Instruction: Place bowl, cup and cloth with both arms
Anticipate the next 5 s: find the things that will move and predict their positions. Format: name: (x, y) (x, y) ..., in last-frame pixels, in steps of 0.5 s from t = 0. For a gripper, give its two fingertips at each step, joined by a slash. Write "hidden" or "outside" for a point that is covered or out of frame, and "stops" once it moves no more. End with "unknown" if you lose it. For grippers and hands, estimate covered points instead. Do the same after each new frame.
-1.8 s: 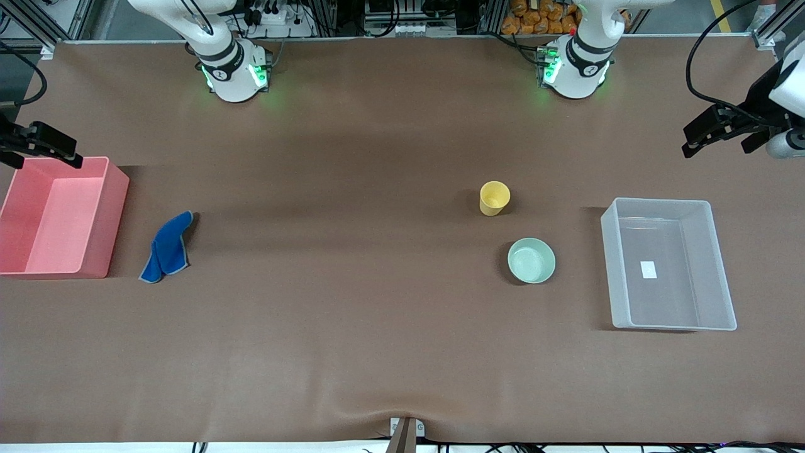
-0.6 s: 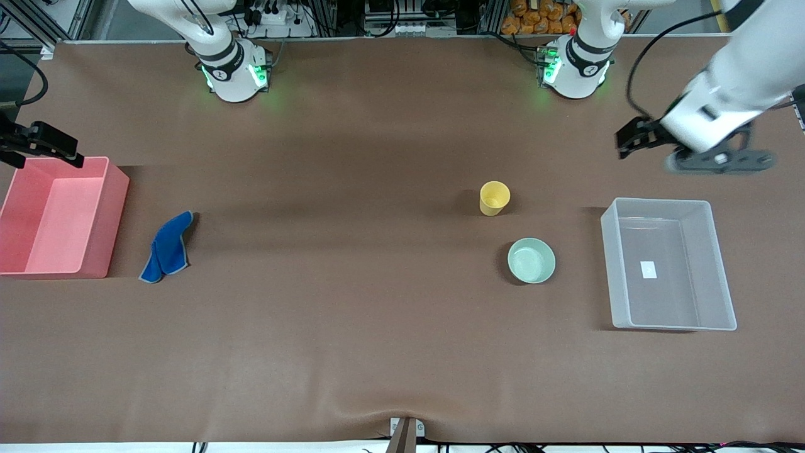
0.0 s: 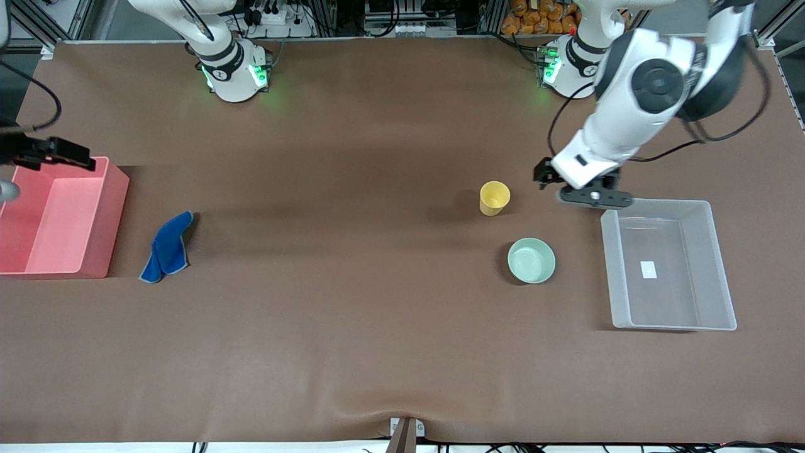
yellow cup: (494, 198) (494, 198) (494, 198) (494, 198) (492, 198) (516, 209) (599, 225) (669, 234) (656, 232) (644, 227) (643, 226)
blue cloth: (167, 248) (167, 248) (167, 248) (167, 248) (167, 248) (167, 245) (167, 243) (167, 250) (149, 254) (119, 222) (76, 190)
robot's left gripper: (542, 186)/(583, 190) (505, 189)/(541, 194) (497, 195)/(525, 199) (496, 197)/(518, 200) (502, 197)/(507, 198) (513, 209)/(514, 209) (620, 226)/(621, 226) (695, 235)/(696, 235) (672, 234)/(673, 234) (658, 229)/(662, 229) (667, 232)/(696, 236)
robot's right gripper: (43, 165)/(92, 165) (51, 212)/(93, 216) (68, 257)/(108, 261) (103, 265)/(138, 272) (123, 262)/(154, 271) (141, 257)/(161, 262) (154, 258)/(155, 258) (152, 263)/(153, 263) (123, 257)/(124, 257) (90, 222)/(91, 222) (42, 188)/(43, 188)

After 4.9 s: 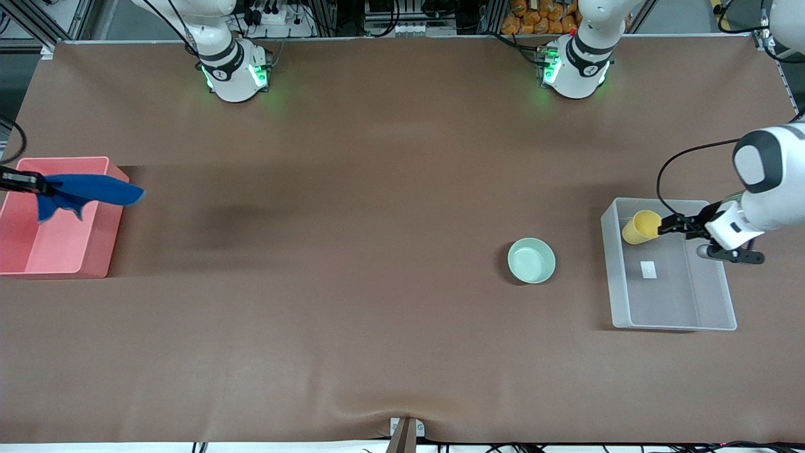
mint green bowl: (531, 260) (531, 260) (531, 260) (531, 260) (531, 260) (531, 264) (553, 273) (601, 275) (661, 267) (671, 266) (665, 273)
blue cloth: (84, 194) (29, 172) (19, 183) (25, 197) (35, 208) (50, 219) (59, 223) (66, 222) stops
robot's left gripper: (661, 232)/(686, 236) (655, 225)/(696, 225) (575, 233)/(608, 219) (542, 249)/(570, 230) (532, 252)/(553, 238) (544, 251)/(545, 250) (574, 264)/(575, 264) (627, 270)/(628, 270) (688, 267)/(689, 267) (700, 266)/(701, 266) (688, 277)/(689, 277)
robot's right gripper: (51, 191)/(52, 191) outside outside outside (4, 211)/(5, 211) (25, 221)/(26, 221) (37, 226)/(38, 226) (49, 230)/(50, 230) (50, 231)/(58, 230) (35, 232)/(65, 230) (12, 236)/(47, 231)

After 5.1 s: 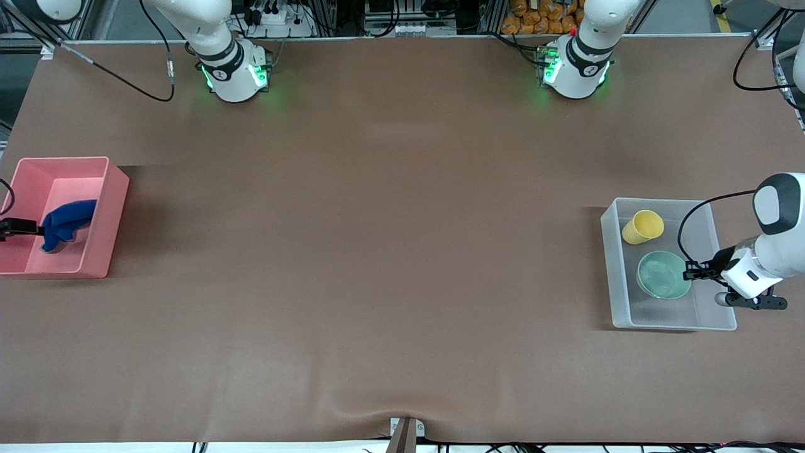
robot's left gripper: (687, 277)/(688, 277) (680, 280)/(687, 281) (692, 277)/(729, 280) (709, 237)/(759, 239) (725, 199)/(781, 201) (722, 199)/(778, 202) (709, 181)/(765, 181) (702, 163)/(757, 162) (698, 148)/(752, 147) (699, 143)/(753, 139) (688, 141)/(741, 134)
robot's right gripper: (4, 237)/(41, 231) outside/(36, 229) (29, 234)/(70, 233) (72, 227)/(110, 227) (80, 208)/(121, 206) (68, 171)/(113, 167) (40, 160)/(91, 156) (37, 162)/(88, 158) stops

